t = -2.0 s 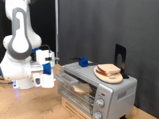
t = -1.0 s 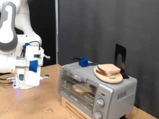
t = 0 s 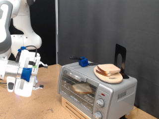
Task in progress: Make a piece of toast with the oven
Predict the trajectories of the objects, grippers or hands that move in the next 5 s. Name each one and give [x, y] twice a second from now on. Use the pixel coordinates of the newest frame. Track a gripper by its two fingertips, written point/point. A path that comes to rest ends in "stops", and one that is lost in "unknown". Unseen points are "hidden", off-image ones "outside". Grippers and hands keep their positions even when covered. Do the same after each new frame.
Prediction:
gripper: [43, 85]/[47, 69] [52, 88]/[55, 71] [61, 101]/[65, 82] [67, 96]/[69, 79] [72, 99]/[73, 82] [78, 109]/[80, 91] outside/[86, 104] outside/[91, 111] outside/[97, 111] outside/[99, 109] outside/[99, 109]

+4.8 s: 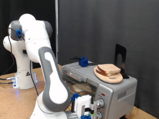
gripper: outside/[99, 109] outside/[98, 112] outside/[98, 113] outside/[98, 115] outside/[97, 114] outside/[96, 110] outside/[97, 108] outside/[98, 109] outside/[98, 111] [97, 118]/[97, 117] [97, 118]/[97, 117]

